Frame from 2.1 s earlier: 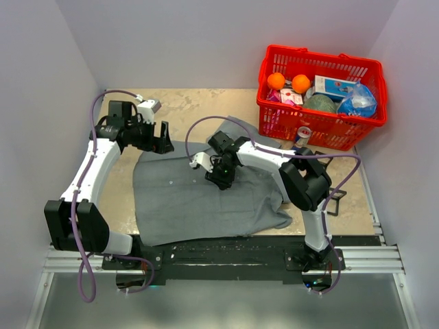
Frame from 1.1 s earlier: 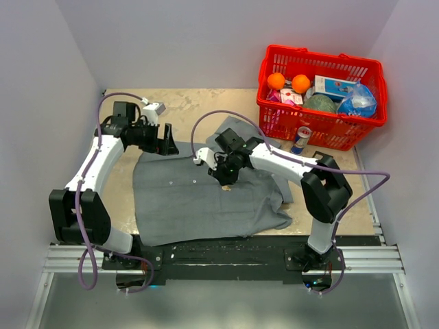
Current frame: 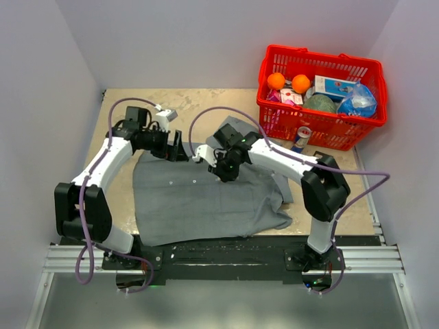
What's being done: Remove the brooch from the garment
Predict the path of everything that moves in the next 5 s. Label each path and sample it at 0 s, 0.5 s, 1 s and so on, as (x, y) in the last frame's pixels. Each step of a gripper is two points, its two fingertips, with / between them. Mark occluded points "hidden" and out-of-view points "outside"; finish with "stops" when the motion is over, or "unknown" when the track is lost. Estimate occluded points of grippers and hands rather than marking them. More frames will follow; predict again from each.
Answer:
small gold brooch: (218, 180) (214, 171) (211, 167) hidden (213, 168) (218, 163) (222, 162) (245, 162) hidden hidden hidden
robot's left gripper: (173, 155)/(188, 159) (198, 162)/(205, 160) (207, 162)/(209, 160) (214, 165)/(214, 165) (210, 168)/(210, 168) (215, 162)/(215, 162) (218, 159)/(218, 159) (211, 143)/(217, 161) (194, 129)/(206, 145) stops
robot's right gripper: (224, 181)/(224, 178) (215, 168)/(216, 165) (214, 167)/(214, 165) (214, 168)/(215, 166) (226, 160)/(228, 150) (220, 170)/(219, 162) (219, 166)/(219, 164) (243, 166)/(243, 165) (319, 177)/(319, 176) (337, 205)/(337, 204) (335, 203)/(336, 201)

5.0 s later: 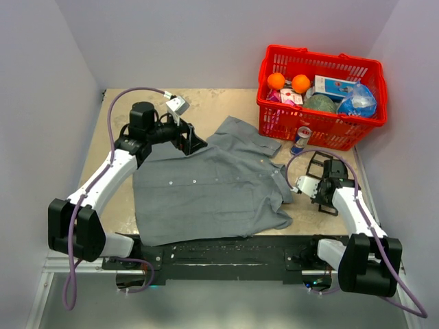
grey button-up shirt: (209, 188) (209, 188) (209, 188) (209, 188) (207, 188) (197, 186) (188, 184) (183, 185) (181, 187) (179, 189) (178, 190)
robot's left gripper: (194, 130)/(207, 143) (194, 130)/(206, 143) (194, 131)/(206, 143) (199, 130)/(210, 142) (200, 148)/(211, 156) (183, 170)/(197, 179) (145, 171)/(160, 184) (193, 136)/(204, 144) (197, 174)/(210, 176) (199, 172)/(211, 172) (199, 172)/(211, 172)
robot's right gripper: (335, 203)/(336, 201) (334, 206)/(334, 204) (334, 210)/(335, 204) (332, 198)/(338, 186) (277, 160)/(283, 150) (266, 153)/(276, 144) (255, 160)/(262, 153) (233, 155)/(237, 150) (233, 166)/(236, 161) (226, 167)/(228, 162) (225, 166)/(225, 166)

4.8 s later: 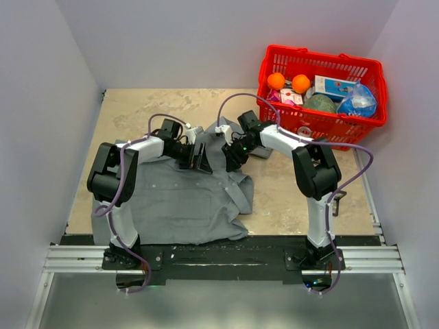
small gold brooch: hidden hidden hidden hidden (226, 169) hidden hidden (227, 170) (227, 171) (226, 172) (223, 185)
robot's left gripper: (199, 172)/(211, 172) (199, 172)/(211, 172) (199, 172)/(211, 172) (199, 171)/(211, 173) (203, 166)/(211, 168) (208, 169)/(210, 169) (210, 168)/(210, 168) (213, 153)/(217, 155) (219, 168)/(223, 170) (221, 174)/(221, 174) (224, 168)/(224, 168)
robot's right gripper: (227, 171)/(228, 168) (224, 166)/(225, 166) (225, 168)/(226, 167) (226, 167)/(226, 167) (225, 168)/(226, 165) (226, 173)/(227, 169) (226, 166)/(226, 166) (225, 154)/(227, 151) (230, 178)/(233, 168) (230, 172)/(234, 162) (232, 141)/(239, 136)

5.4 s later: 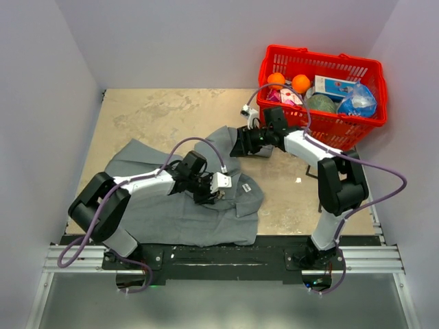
small gold brooch: (220, 195) (221, 193) hidden hidden hidden hidden hidden (214, 162) hidden hidden hidden
robot's left gripper: (214, 196)/(214, 203) (202, 172)/(208, 182) (201, 179)/(208, 181) (201, 178)/(208, 180) (201, 178)/(208, 179) (201, 178)/(208, 179) (202, 178)/(209, 179) (211, 144)/(217, 149) (209, 149)/(216, 151) (216, 163)/(221, 162) (220, 164)/(224, 164)
robot's right gripper: (231, 155)/(237, 152) (220, 172)/(222, 167) (224, 192)/(222, 185) (226, 194)/(222, 186) (223, 194)/(220, 188) (220, 184)/(220, 184) (220, 181)/(220, 181) (219, 165)/(219, 164) (218, 154)/(218, 154) (225, 146)/(225, 146) (222, 143)/(222, 143)

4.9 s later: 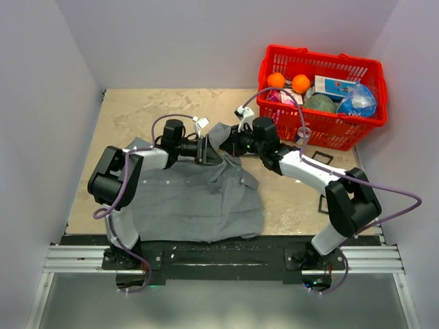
robot's left gripper: (222, 164)/(226, 163) (210, 156)/(214, 159) (214, 152)/(219, 156) (215, 151)/(219, 155) (216, 150)/(220, 154) (223, 153)/(227, 158) (226, 157)/(226, 160) (229, 163)/(229, 164) stops
robot's right gripper: (221, 146)/(221, 146) (223, 140)/(223, 140) (228, 147)/(232, 146) (229, 159)/(234, 157) (232, 161)/(234, 160) (232, 162)/(232, 162) (232, 160)/(232, 160) (232, 160)/(232, 160) (232, 157)/(232, 157) (228, 159)/(231, 155) (227, 158)/(228, 157)

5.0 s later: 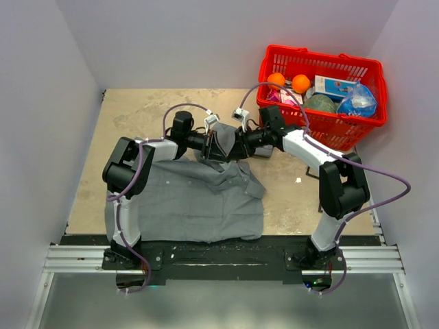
small gold brooch: hidden hidden hidden (226, 148) (224, 146) (220, 146) (215, 145) hidden hidden hidden (217, 154)
robot's left gripper: (229, 161)/(229, 161) (228, 161)/(228, 161) (228, 158)/(228, 158) (224, 147)/(224, 147) (222, 148)/(222, 148) (219, 137)/(219, 137) (214, 148)/(214, 148) (218, 156)/(218, 156) stops
robot's right gripper: (227, 158)/(228, 157) (226, 160)/(227, 158) (228, 157)/(229, 154) (228, 147)/(233, 138) (234, 165)/(235, 164) (239, 170)/(240, 168) (229, 146)/(231, 136) (221, 153)/(222, 143) (215, 155)/(215, 146) (216, 154)/(217, 146) (217, 158)/(219, 150)

